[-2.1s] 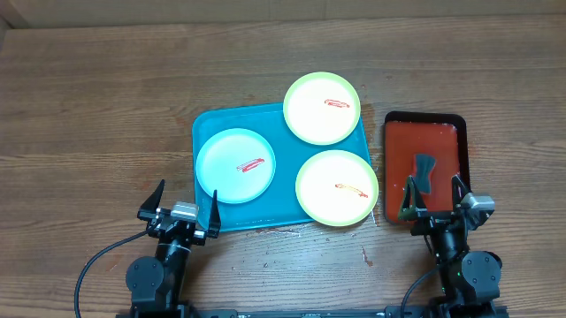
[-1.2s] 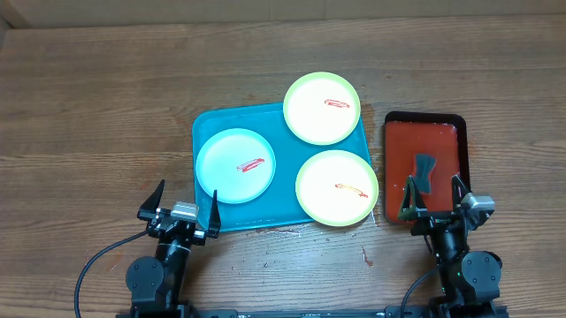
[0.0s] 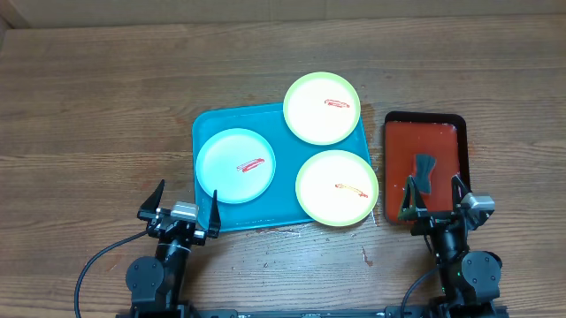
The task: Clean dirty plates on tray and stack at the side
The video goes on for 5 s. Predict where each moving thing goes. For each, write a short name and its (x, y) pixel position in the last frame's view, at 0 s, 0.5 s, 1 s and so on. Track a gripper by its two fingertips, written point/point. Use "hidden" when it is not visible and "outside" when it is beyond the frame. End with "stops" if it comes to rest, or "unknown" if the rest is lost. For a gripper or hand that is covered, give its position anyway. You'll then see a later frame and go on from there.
robot's left gripper: (165, 182)/(213, 191) (165, 182)/(213, 191) (176, 183)/(222, 197) (169, 155)/(217, 173) (176, 128)/(219, 136) (183, 118)/(222, 123) (174, 113)/(212, 116) (164, 113)/(204, 115) (161, 112)/(203, 115) (153, 113)/(197, 116) (156, 109)/(201, 112)
robot's right gripper: (408, 179)/(454, 176) (408, 179)/(454, 176) (401, 182)/(448, 174) (410, 148)/(467, 140) (397, 129)/(448, 127) (404, 136)/(444, 145) (427, 160)/(454, 170) (423, 164)/(439, 170) (426, 166)/(438, 170) (429, 173)/(433, 175) (430, 175)/(431, 176)

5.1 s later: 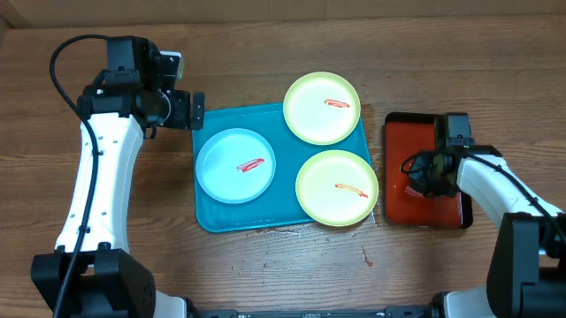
light blue plate: (235, 165) (235, 165) (235, 165) (235, 165) (235, 165) (235, 165) (235, 163) (233, 154) stops
robot's left gripper: (157, 109)/(201, 111) (158, 106)/(202, 107) (164, 100)/(203, 101) (176, 105)/(211, 105) (201, 115)/(236, 116) (200, 135)/(233, 135) (204, 147)/(226, 152) (203, 155)/(224, 160) (200, 125)/(223, 132) (198, 124)/(214, 133) (202, 140)/(214, 145)
robot's right gripper: (430, 176)/(431, 176) (425, 176)/(434, 180) (427, 178)/(428, 178) (426, 183)/(427, 183) (431, 165)/(431, 165) stops

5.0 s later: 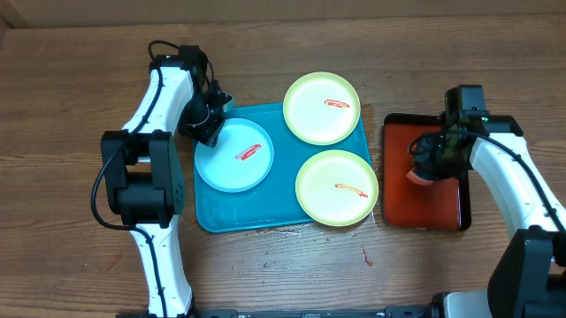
light blue plate: (234, 155) (240, 162) (245, 163) (249, 162) (253, 160) (255, 157) (251, 156) (247, 156) (246, 157) (246, 158) (251, 152)
red and dark green sponge: (423, 165) (422, 164) (420, 165) (419, 167) (388, 138) (312, 137) (285, 141) (272, 145) (262, 153) (254, 168) (271, 140)
robot's left gripper: (202, 140)/(214, 145) (204, 152)/(216, 155) (208, 163)/(217, 164) (215, 162)/(215, 162) (217, 161)/(217, 161) (220, 157)/(220, 157) (215, 160)/(216, 160) (211, 163)/(212, 163) (211, 162)/(212, 162) (211, 161)/(212, 161) (215, 158)/(215, 158)
robot's right gripper: (429, 163)/(429, 163) (429, 162)/(429, 162) (428, 161)/(429, 161) (424, 163)/(424, 163) (390, 139)/(390, 139) (307, 134)/(307, 134) (285, 143)/(285, 143) (276, 146)/(276, 146) (266, 156)/(266, 156) (269, 164)/(269, 164) (281, 138)/(281, 137)

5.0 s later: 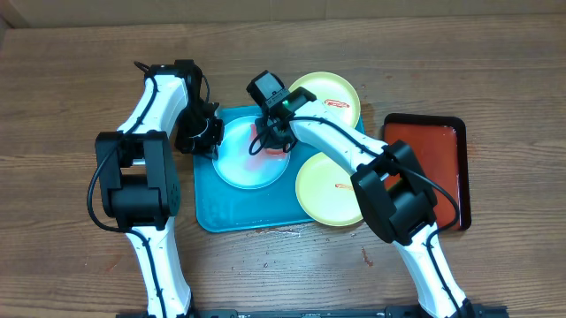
light blue plate: (251, 152) (251, 151) (251, 150) (252, 147) (252, 149) (252, 150) (251, 151) (251, 151) (243, 142) (228, 130) (218, 129)
red and dark green sponge: (271, 140) (267, 152) (262, 152) (256, 133) (254, 155) (271, 148) (257, 149) (261, 154) (298, 118) (350, 90) (362, 89)
robot's left gripper: (215, 158)/(215, 158) (214, 157)/(215, 157) (216, 155)/(216, 155) (216, 155)/(216, 155) (216, 155)/(216, 155) (216, 155)/(216, 155) (215, 156)/(216, 156) (216, 155)/(216, 155) (211, 147)/(211, 147) (178, 123)/(179, 123) (185, 123)/(185, 123)
robot's right gripper: (281, 138)/(281, 137) (257, 179)/(257, 179) (278, 151)/(278, 151) (261, 134)/(261, 134) (262, 166)/(262, 166) (286, 140)/(287, 140) (260, 156)/(260, 156) (265, 175)/(266, 175) (305, 112)/(305, 112) (359, 95)/(359, 95) (363, 95)/(363, 95)

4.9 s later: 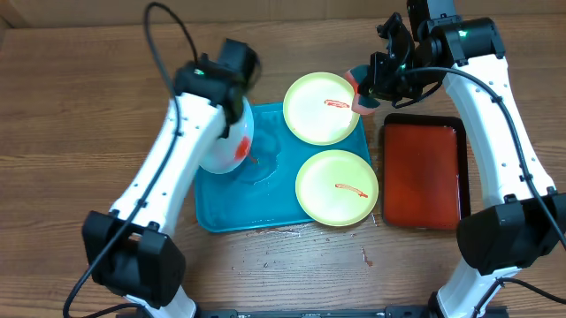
light blue plate: (221, 133) (203, 113) (203, 106) (214, 113) (178, 122) (139, 143) (139, 160) (147, 163) stops
robot's left gripper: (185, 122)/(185, 122) (183, 113)/(183, 113) (184, 103)/(184, 104) (193, 111)/(193, 111) (148, 128)/(148, 128) (94, 180)/(94, 180) (121, 193)/(122, 191) (118, 190)/(129, 179) (202, 104)/(222, 99) (280, 119)/(294, 115) (286, 117)/(291, 115)

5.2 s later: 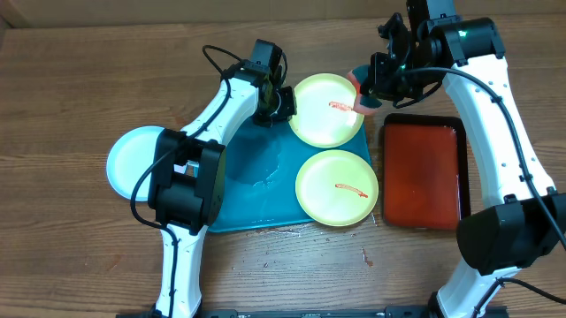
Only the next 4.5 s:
yellow-green plate: (325, 110) (296, 125) (267, 139) (267, 149) stops
red and dark green sponge: (363, 90) (342, 92) (320, 94) (297, 116) (295, 125) (293, 133) (291, 138) (293, 141) (294, 144) (264, 145)
robot's left gripper: (289, 116)/(289, 116) (258, 117)/(258, 117) (230, 139)/(230, 139) (229, 155)/(234, 155) stops
robot's right gripper: (364, 95)/(364, 95) (363, 91)/(363, 91) (319, 101)/(319, 101) (298, 124)/(298, 124) (301, 126)/(301, 126) (298, 136)/(298, 136) (295, 139)/(295, 139) (267, 163)/(267, 163) (304, 143)/(304, 143) (268, 151)/(268, 151)

